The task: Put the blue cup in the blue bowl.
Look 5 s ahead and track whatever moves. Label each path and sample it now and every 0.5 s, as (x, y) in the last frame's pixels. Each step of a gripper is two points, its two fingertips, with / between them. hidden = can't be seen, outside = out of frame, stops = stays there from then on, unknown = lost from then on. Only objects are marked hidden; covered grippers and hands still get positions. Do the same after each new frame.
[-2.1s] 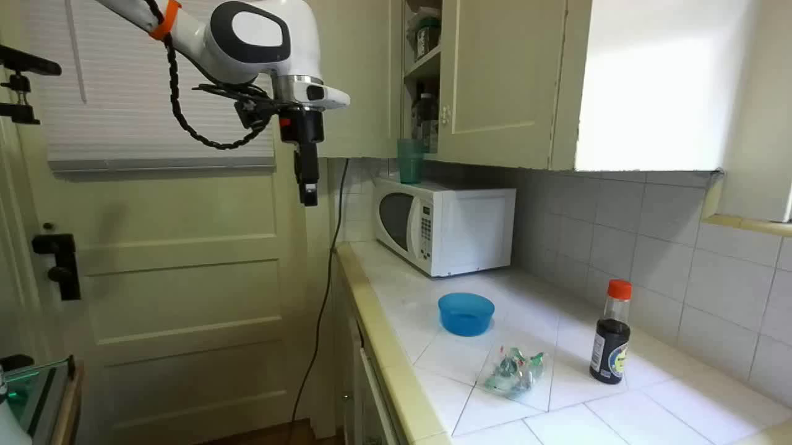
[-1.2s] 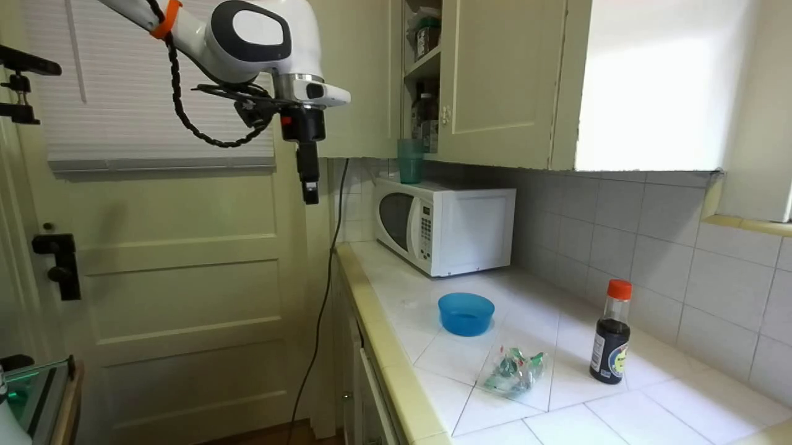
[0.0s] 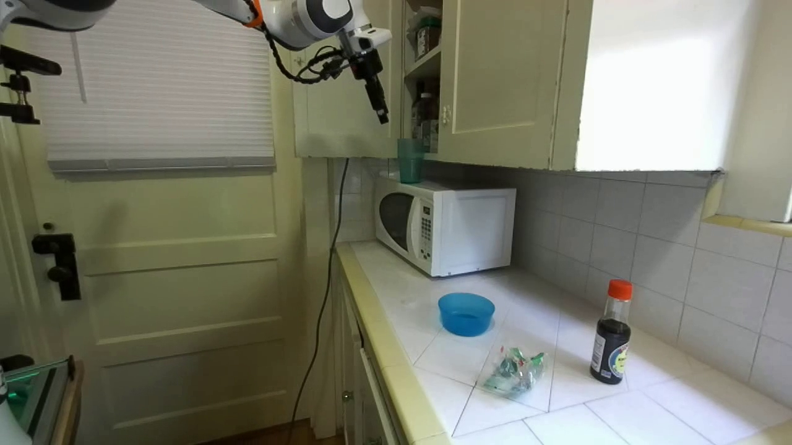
translucent teal cup: (410, 161) (410, 161) (410, 161) (410, 161) (410, 161) (405, 160) (396, 154) (382, 158) (366, 166) (367, 172) (383, 198)
gripper: (386, 123)/(386, 115) (397, 129)/(394, 119) (404, 134)/(403, 121) (406, 152)/(406, 138) (407, 151)/(407, 138) (405, 154)/(405, 149) (402, 148)/(402, 147) (373, 152)/(373, 152) (361, 155)/(362, 155) (361, 157)/(362, 157) (376, 183)/(378, 183)

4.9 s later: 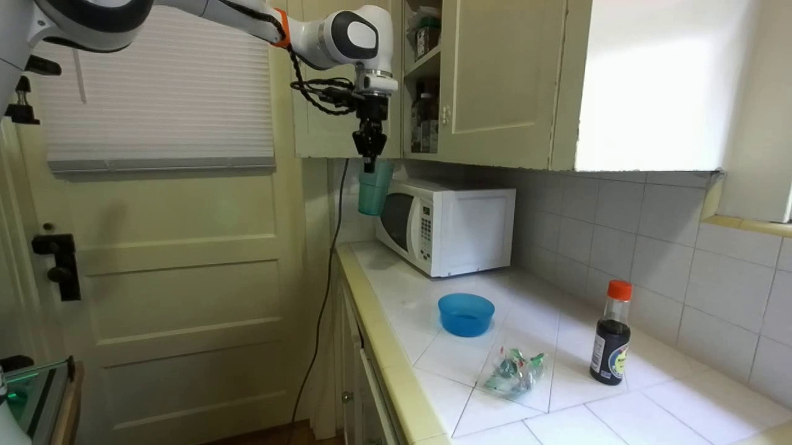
translucent teal cup: (374, 188) (410, 227) (413, 236) (415, 242) (419, 248) (441, 248) (455, 250) (460, 260) (456, 272) (447, 278) (441, 282)
blue plastic bowl: (467, 314) (467, 314) (467, 314) (467, 314) (467, 314) (467, 314) (467, 314) (467, 314) (464, 313) (455, 310) (448, 308)
gripper: (370, 173)/(371, 173) (398, 211)/(399, 210) (389, 247)/(391, 246) (391, 241)/(392, 240) (417, 231)/(417, 231) (437, 233)/(437, 233) (456, 232)/(456, 232) (458, 248)/(458, 247) (455, 263)/(455, 262) (447, 274)/(447, 273) (434, 273)/(436, 271)

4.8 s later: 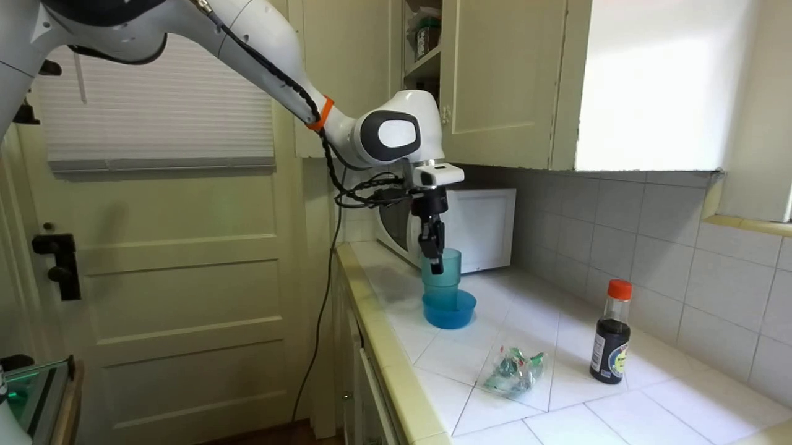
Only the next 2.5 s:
gripper: (439, 273)/(439, 272) (432, 270)/(437, 264) (423, 230)/(432, 220) (395, 198)/(393, 194) (397, 198)/(396, 195) (390, 209)/(382, 208)

